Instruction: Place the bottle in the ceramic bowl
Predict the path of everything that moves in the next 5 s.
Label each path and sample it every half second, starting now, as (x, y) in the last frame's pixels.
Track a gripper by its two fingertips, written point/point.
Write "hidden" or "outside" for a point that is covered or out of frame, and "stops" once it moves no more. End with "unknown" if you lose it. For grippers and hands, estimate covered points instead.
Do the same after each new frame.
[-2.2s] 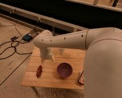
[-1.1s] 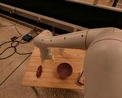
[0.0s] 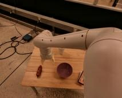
robot's right gripper: (43, 65)/(55, 64) (43, 65)/(55, 64) (43, 65)/(55, 64) (49, 61)/(61, 60) (62, 54)/(73, 53) (69, 48)/(79, 49) (76, 45)/(86, 46) (77, 44)/(88, 46) (77, 44)/(88, 46) (80, 43)/(91, 45) (81, 41)/(91, 42)

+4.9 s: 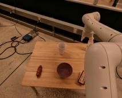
clear bottle with white label: (90, 45) (90, 45) (90, 45) (90, 45) (90, 45) (90, 45) (90, 45) (90, 44) (90, 44) (92, 41) (92, 40)
robot's right gripper: (81, 41)/(91, 43) (83, 39)/(93, 41) (87, 39)/(97, 41) (87, 38)/(97, 40) (87, 39)/(97, 41) (88, 41)/(94, 42) (90, 41)/(91, 42) (91, 41)/(92, 41) (92, 40)/(93, 40) (93, 38)/(93, 38) (93, 38)/(94, 38)

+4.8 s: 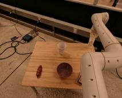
clear bottle with white label: (92, 40) (92, 40) (91, 41) (89, 46) (86, 52) (84, 57) (76, 60) (70, 64) (67, 65) (65, 67) (65, 67)
robot's right gripper: (93, 38)/(94, 38) (93, 38)/(94, 38) (92, 39)/(93, 39) (90, 45)/(91, 45) (86, 51)/(87, 51) (83, 55)/(84, 55) (75, 57)/(76, 57) (70, 61)/(71, 61) (67, 63)/(68, 63) (66, 62)/(67, 62) (67, 61)/(68, 61)

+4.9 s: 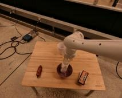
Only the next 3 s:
clear bottle with white label: (65, 67) (66, 66) (68, 66) (67, 66) (67, 66) (67, 67) (66, 69)
robot's right gripper: (67, 62)/(68, 62) (68, 61)/(71, 62) (67, 62)/(77, 63) (66, 63)/(79, 64) (66, 62)/(79, 64) (68, 60)/(81, 63) (70, 59)/(83, 62)

